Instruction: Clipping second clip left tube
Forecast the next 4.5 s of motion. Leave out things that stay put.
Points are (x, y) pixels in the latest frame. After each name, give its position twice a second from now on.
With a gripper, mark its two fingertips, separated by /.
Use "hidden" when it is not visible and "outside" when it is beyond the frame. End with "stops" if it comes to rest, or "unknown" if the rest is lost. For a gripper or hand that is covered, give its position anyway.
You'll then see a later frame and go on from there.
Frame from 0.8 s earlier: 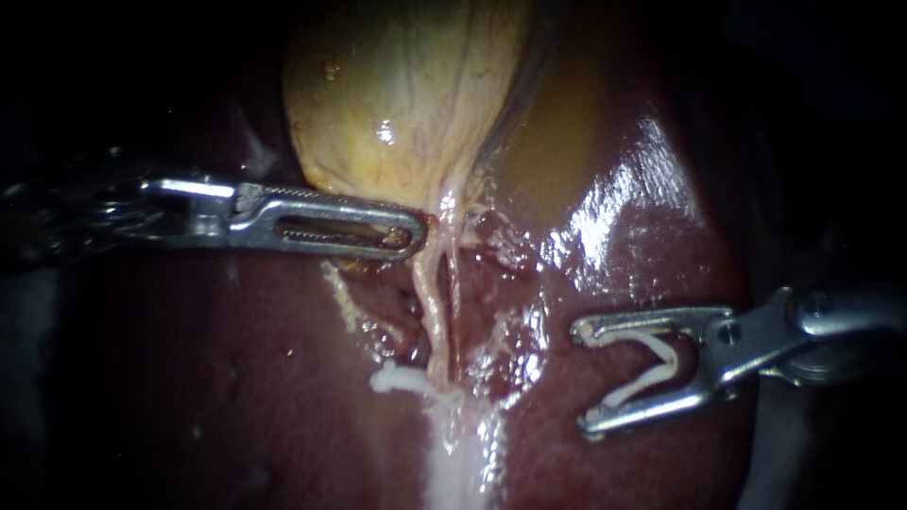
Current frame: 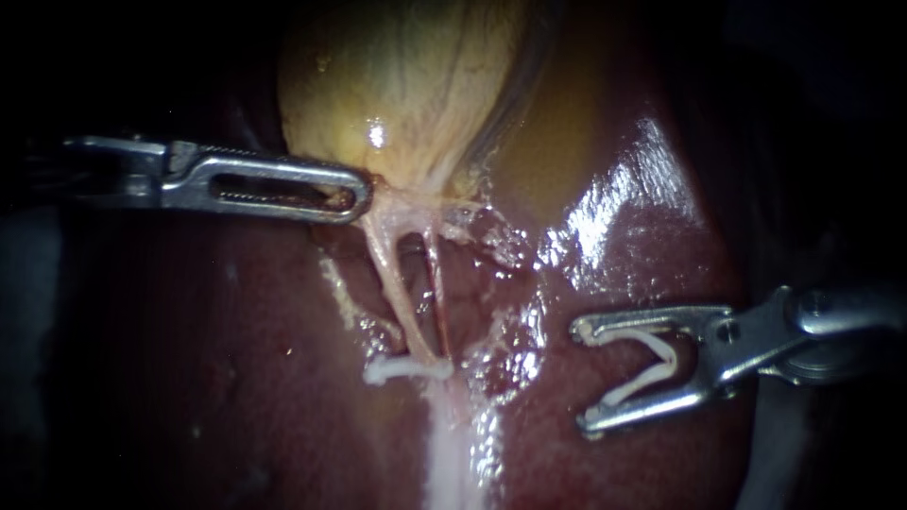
white surgical clip: (631, 371) (611, 367) (527, 346) (489, 348) (451, 351) (418, 356) (405, 371) (389, 378) (376, 373) (376, 370)
right gripper: (574, 331)/(582, 426) (554, 324)/(560, 424) (475, 306)/(471, 399) (440, 309)/(433, 399) (405, 312)/(396, 398) (375, 318)/(363, 401) (366, 337)/(351, 414) (350, 354)/(338, 414) (333, 365)/(328, 394) (332, 368)/(329, 384)

